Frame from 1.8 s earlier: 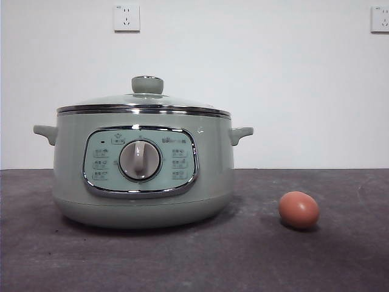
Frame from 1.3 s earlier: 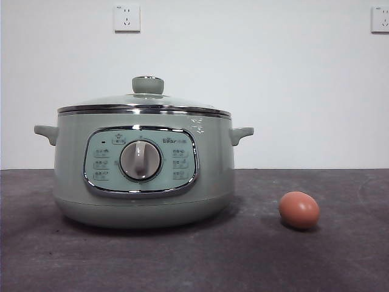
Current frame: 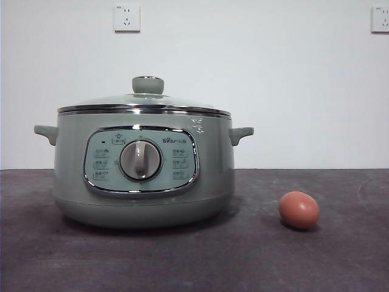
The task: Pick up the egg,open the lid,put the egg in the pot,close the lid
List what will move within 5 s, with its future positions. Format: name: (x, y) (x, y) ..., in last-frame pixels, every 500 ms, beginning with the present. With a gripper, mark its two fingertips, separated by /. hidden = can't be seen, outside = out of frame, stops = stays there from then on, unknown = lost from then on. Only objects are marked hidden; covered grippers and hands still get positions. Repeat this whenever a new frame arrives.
brown egg: (299, 210) (299, 210) (299, 210) (299, 210) (299, 209) (325, 87) (343, 26) (344, 23) (343, 23) (343, 23) (273, 39)
glass pot lid with knob: (145, 101) (145, 101) (145, 101) (145, 101) (145, 101) (145, 101) (145, 101) (145, 101) (143, 98) (141, 94) (114, 37)
left black gripper: outside outside outside outside outside (80, 40)/(117, 13) (106, 68)/(144, 49) (130, 94)/(166, 87) (131, 89)/(164, 88) (128, 79)/(160, 80) (97, 15)/(135, 16)
right black gripper: outside (315, 111)/(370, 115) (279, 199)/(329, 202) (278, 210)/(318, 210) (281, 210)/(317, 209) (307, 85)/(346, 90) (324, 21)/(367, 31) (325, 18)/(368, 28) (324, 18)/(368, 28) (324, 18)/(367, 28) (258, 32)/(292, 45)

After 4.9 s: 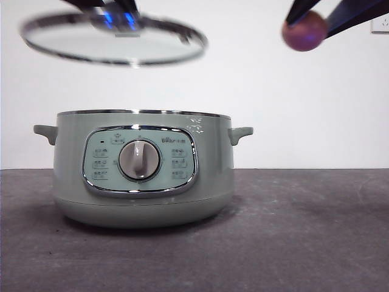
brown egg: (305, 30) (198, 58) hidden hidden hidden hidden hidden hidden hidden hidden hidden
glass pot lid with knob: (114, 37) hidden hidden hidden (74, 13) (115, 61) (136, 87) (145, 97) (144, 99) stops
left black gripper: (97, 15)/(135, 16) outside outside outside outside (102, 37)/(138, 37) (125, 71)/(157, 72) (134, 89)/(164, 88) (133, 91)/(163, 90) stops
right black gripper: (288, 24)/(325, 38) (183, 54)/(211, 65) (139, 148)/(167, 155) (150, 131)/(185, 136) (190, 34)/(232, 35) outside outside outside outside outside outside

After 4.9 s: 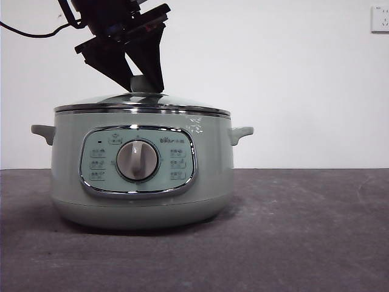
left black gripper: (132, 92)/(162, 92) (131, 92)/(165, 89) (127, 63)/(168, 54) (103, 4)/(145, 0) outside outside outside outside outside outside outside

